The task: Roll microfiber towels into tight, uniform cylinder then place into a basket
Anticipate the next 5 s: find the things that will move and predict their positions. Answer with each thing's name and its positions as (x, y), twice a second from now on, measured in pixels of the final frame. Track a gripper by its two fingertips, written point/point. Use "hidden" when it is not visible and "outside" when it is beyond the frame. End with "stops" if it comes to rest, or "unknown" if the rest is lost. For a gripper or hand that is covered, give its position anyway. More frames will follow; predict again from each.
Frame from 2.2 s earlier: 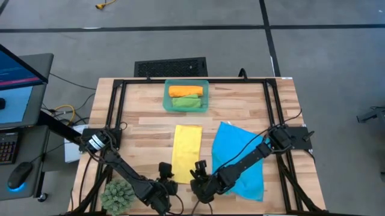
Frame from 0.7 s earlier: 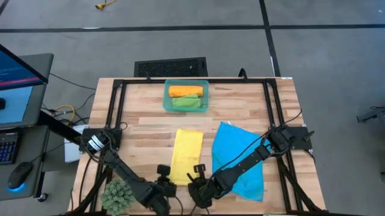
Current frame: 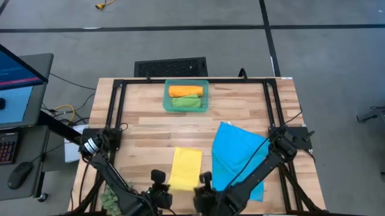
yellow microfiber towel: (185, 169) (187, 162) (187, 159) (186, 159) (185, 159) stops
robot's left gripper: (169, 186)/(169, 187) (173, 158)/(173, 158) (176, 151)/(176, 151) (175, 149)/(175, 150) (175, 147)/(175, 153) (172, 147)/(172, 154) (164, 167)/(165, 174) (162, 169)/(163, 176) (164, 188)/(162, 197) (166, 174)/(165, 182) (171, 168)/(170, 176)
robot's right gripper: (193, 191)/(193, 190) (199, 166)/(199, 166) (201, 159)/(201, 158) (201, 161)/(201, 158) (201, 164)/(202, 157) (207, 170)/(208, 165) (199, 182)/(198, 177) (189, 185)/(188, 176) (189, 188)/(187, 178) (187, 184)/(185, 175) (187, 183)/(186, 174)

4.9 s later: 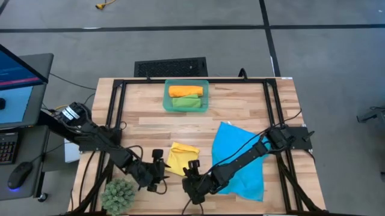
yellow microfiber towel: (182, 160) (183, 160) (183, 160) (178, 167) (176, 175) (176, 180) (174, 175) stops
robot's left gripper: (171, 168)/(169, 177) (172, 167)/(170, 175) (171, 164)/(171, 171) (170, 181)/(170, 183) (168, 190)/(168, 190) (166, 194)/(166, 194) (161, 188)/(161, 188) stops
robot's right gripper: (186, 184)/(185, 175) (188, 181)/(188, 172) (189, 180)/(188, 173) (190, 177)/(189, 176) (188, 186)/(188, 185) (189, 196)/(188, 195) (185, 190)/(185, 189) (190, 187)/(190, 185) (189, 196)/(188, 195) (184, 194)/(183, 193) (178, 179)/(178, 178)

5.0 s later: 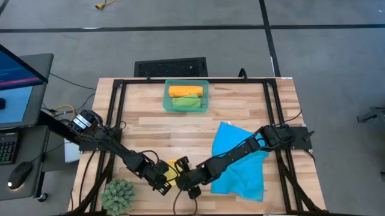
robot's left gripper: (161, 186)/(161, 187) (161, 186)/(162, 186) (162, 185)/(164, 188) (161, 185)/(163, 190) (154, 183)/(156, 188) (159, 194)/(158, 200) (167, 196)/(165, 203) (166, 185)/(165, 191) (163, 177)/(164, 183) (162, 172)/(163, 176) (163, 180)/(163, 181)

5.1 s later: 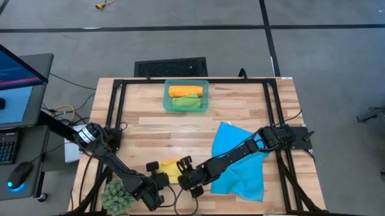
yellow microfiber towel: (173, 171) (172, 177) (172, 182) (172, 182) (173, 181) (173, 180) (173, 180) (173, 181) (174, 184) (174, 187) (174, 188)
robot's left gripper: (163, 181)/(163, 182) (162, 185)/(162, 186) (163, 196)/(163, 196) (164, 195)/(164, 196) (164, 196)/(164, 196) (164, 196)/(164, 197) (164, 196)/(164, 197) (164, 196)/(164, 196) (164, 195)/(165, 196) (163, 193)/(164, 198) (158, 190)/(158, 197)
robot's right gripper: (184, 180)/(183, 178) (193, 185)/(191, 181) (187, 194)/(185, 190) (184, 193)/(181, 190) (186, 188)/(184, 185) (187, 191)/(183, 182) (184, 185)/(181, 177) (182, 181)/(181, 180) (187, 194)/(187, 194) (188, 198)/(188, 197) (188, 198)/(188, 197)

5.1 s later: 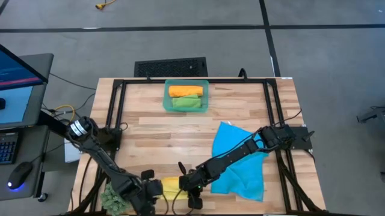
yellow microfiber towel: (174, 188) (174, 187) (175, 186) (175, 183) (176, 181) stops
robot's left gripper: (158, 191)/(158, 198) (164, 204)/(162, 212) (167, 189)/(167, 193) (166, 185)/(166, 187) stops
robot's right gripper: (188, 197)/(188, 197) (187, 196)/(187, 196) (188, 197)/(188, 196) (188, 197)/(188, 196) (188, 191)/(188, 189) (188, 188)/(188, 185) (194, 184)/(194, 179) (192, 199)/(190, 194) (189, 192)/(184, 186) (188, 187)/(184, 180) (188, 186)/(186, 181)

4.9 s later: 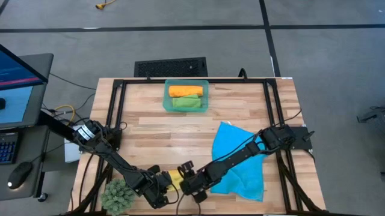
robot's left gripper: (164, 186)/(165, 189) (165, 184)/(167, 192) (165, 189)/(165, 197) (167, 187)/(166, 194) (167, 183)/(167, 190) (167, 180)/(167, 187) (166, 181)/(166, 185) (165, 193)/(165, 193) (168, 187)/(168, 187) stops
robot's right gripper: (189, 187)/(186, 181) (187, 184)/(187, 183) (188, 184)/(187, 184) (188, 184)/(187, 183) (188, 186)/(188, 185) (189, 187)/(189, 186) (189, 188)/(189, 187) (193, 197)/(193, 196) (193, 200)/(193, 199) (194, 203)/(192, 197) (202, 191)/(199, 183)

